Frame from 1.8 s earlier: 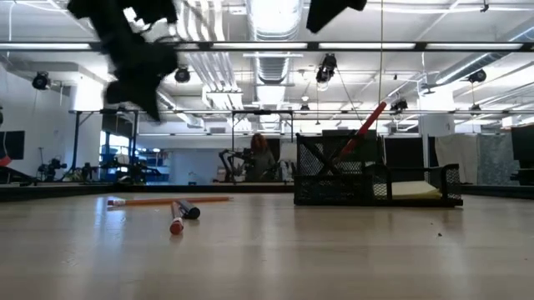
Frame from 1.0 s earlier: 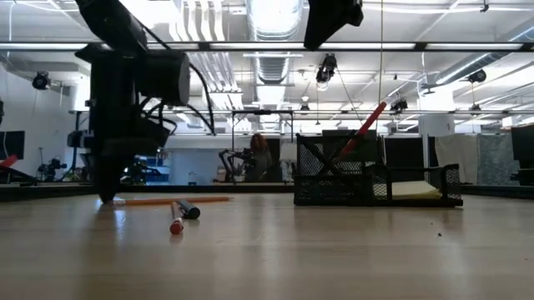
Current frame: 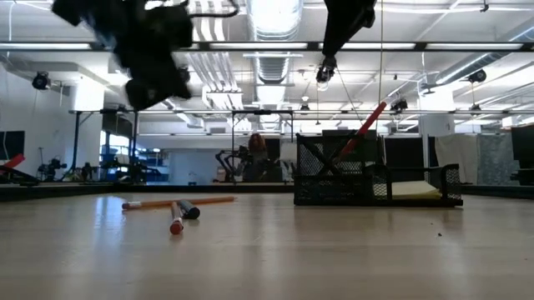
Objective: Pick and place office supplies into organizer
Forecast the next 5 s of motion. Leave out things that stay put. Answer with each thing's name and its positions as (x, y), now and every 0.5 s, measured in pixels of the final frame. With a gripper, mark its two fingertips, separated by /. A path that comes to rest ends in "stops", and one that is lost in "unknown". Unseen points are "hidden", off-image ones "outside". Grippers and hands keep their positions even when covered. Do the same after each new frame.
orange pencil: (179, 203) (179, 203) (185, 203) (185, 203) (185, 203) (185, 203) (185, 203) (185, 203) (185, 196) (184, 186) (184, 186)
robot's left gripper: (194, 97)/(194, 97) (120, 191)/(120, 191) (162, 207)/(162, 207) (170, 137)/(170, 137) (140, 127)/(140, 127) (122, 115)/(122, 115) (132, 89)/(132, 89) (133, 111)/(133, 111) (135, 113)/(135, 113) (133, 135)/(133, 134) (128, 167)/(137, 154)
robot's right gripper: (327, 57)/(329, 58) (327, 56)/(328, 57) (327, 56)/(329, 58) (290, 79)/(293, 83) (245, 128)/(246, 130) (215, 156)/(215, 156) (196, 171)/(196, 171) (190, 185)/(190, 185) (195, 194)/(195, 194) (196, 196)/(196, 196) (198, 197)/(198, 197)

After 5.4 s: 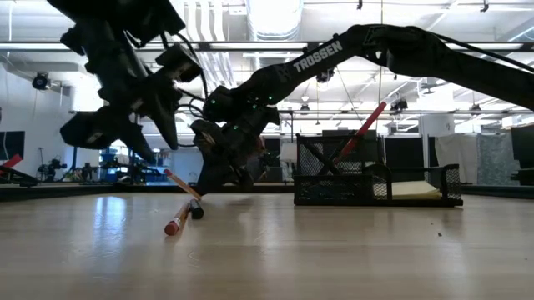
orange pencil: (184, 186) (186, 186) (188, 186) (189, 186) (185, 186) (181, 179) (178, 171) (175, 162) (187, 77) (249, 71) (276, 98)
robot's left gripper: (155, 162)/(173, 149) (178, 181)/(195, 168) (171, 187)/(186, 177) (179, 184)/(188, 178) (178, 196)/(187, 191) (181, 188)/(190, 183) (177, 191)/(182, 188) (169, 181)/(169, 180) (151, 84)/(151, 84) (242, 54)/(241, 55) (261, 91)/(260, 92)
robot's right gripper: (198, 197)/(198, 197) (197, 197)/(197, 197) (197, 197)/(197, 197) (197, 197)/(197, 197) (197, 197)/(197, 197) (198, 198)/(198, 198) (197, 198)/(197, 198) (212, 160)/(212, 160) (303, 83)/(303, 83) (392, 20)/(392, 20) (415, 18)/(415, 18)

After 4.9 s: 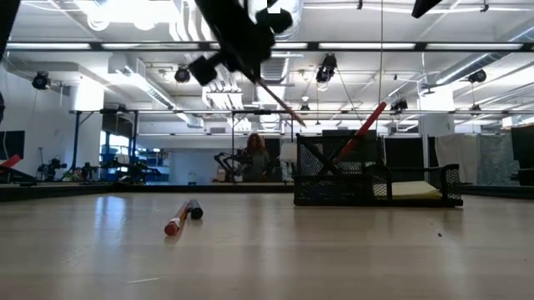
orange pencil: (272, 94) (292, 114) (311, 133) (316, 138) (315, 137) (315, 137) (315, 137) (316, 137) (318, 136) (317, 135) (310, 134)
black mesh desk organizer: (375, 172) (380, 172) (386, 172) (388, 172) (388, 172) (388, 172) (388, 172) (390, 172) (394, 172) stops
red-handled scissors: (351, 143) (355, 143) (359, 143) (360, 142) (360, 142) (360, 142) (360, 142) (361, 142) (364, 142) stops
robot's left gripper: (258, 78)/(256, 79) (278, 88)/(277, 89) (293, 116)/(291, 117) (297, 101)/(291, 106) (275, 62)/(273, 68) (253, 49)/(256, 42) (266, 103)/(267, 95) (281, 108)/(282, 101) (279, 120)/(280, 114) (284, 112)/(285, 106) (270, 126)/(270, 120)

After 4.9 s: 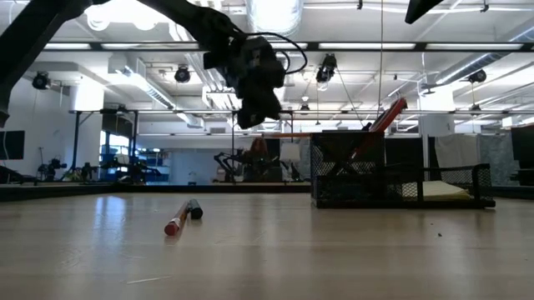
orange pencil: (310, 134) (310, 134) (312, 134) (315, 133) (315, 133) (315, 133) (315, 133) (315, 133) (305, 127) (304, 115) (305, 112)
robot's left gripper: (280, 117)/(281, 110) (261, 139)/(257, 137) (267, 142)/(263, 141) (264, 139)/(259, 138) (265, 131)/(261, 130) (270, 133)/(266, 132) (270, 136)/(265, 135) (270, 137)/(269, 137) (263, 106)/(262, 106) (265, 91)/(264, 91) (268, 55)/(267, 56)

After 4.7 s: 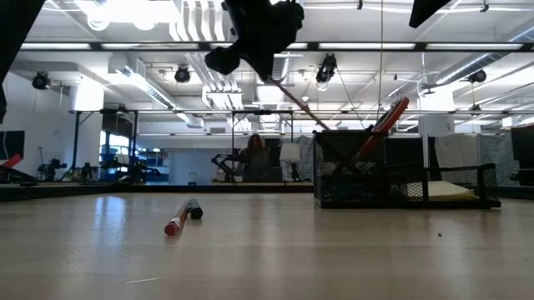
orange pencil: (305, 110) (304, 113) (303, 116) (306, 123) (316, 133) (325, 144) stops
orange pencil: (179, 217) (179, 217) (179, 217) (179, 217) (179, 217) (179, 217) (179, 217) (179, 217) (186, 217) (198, 217) (197, 218)
dark gray marker: (195, 209) (195, 209) (195, 209) (195, 209) (195, 209) (195, 209) (195, 209) (195, 209) (201, 209) (213, 210) (227, 209)
robot's left gripper: (268, 78)/(267, 79) (268, 50)/(267, 51) (269, 75)/(268, 76) (287, 94)/(286, 95) (301, 106)/(296, 110) (302, 76)/(291, 88) (201, 100)/(201, 95) (184, 130)/(161, 118) (214, 153)/(181, 157) (221, 208)/(186, 217) (209, 220)/(181, 227)
robot's right gripper: (413, 28)/(413, 28) (416, 33)/(416, 33) (429, 51)/(429, 51) (429, 49)/(429, 49) (429, 49)/(429, 49) (430, 48)/(430, 48) (430, 46)/(430, 46) (430, 47)/(430, 47) (431, 48)/(431, 48) (440, 56)/(440, 56) (440, 56)/(440, 56)

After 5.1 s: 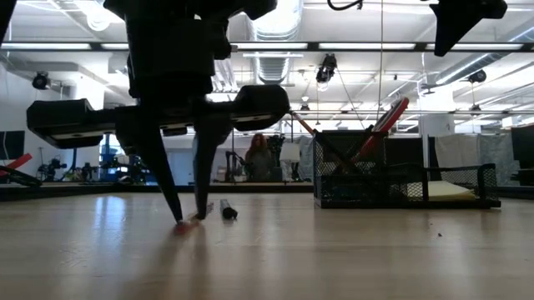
orange pencil: (195, 218) (199, 218) (274, 204) (290, 201) stops
robot's left gripper: (202, 222)/(185, 226) (203, 213)/(203, 213) (318, 13)/(318, 13) (280, 112)/(279, 112) (258, 151)/(249, 149) (259, 182)/(250, 183) (257, 194)/(249, 195) (268, 198)/(262, 198) (283, 197)/(278, 197) (287, 205)/(283, 207) (287, 210)/(283, 211)
robot's right gripper: (440, 56)/(440, 56) (440, 56)/(440, 56) (433, 48)/(433, 48) (437, 41)/(437, 41) (437, 44)/(437, 44) (437, 46)/(437, 46) (437, 46)/(437, 46) (437, 46)/(437, 46) (437, 46)/(437, 46) (438, 51)/(438, 51) (438, 51)/(438, 51)

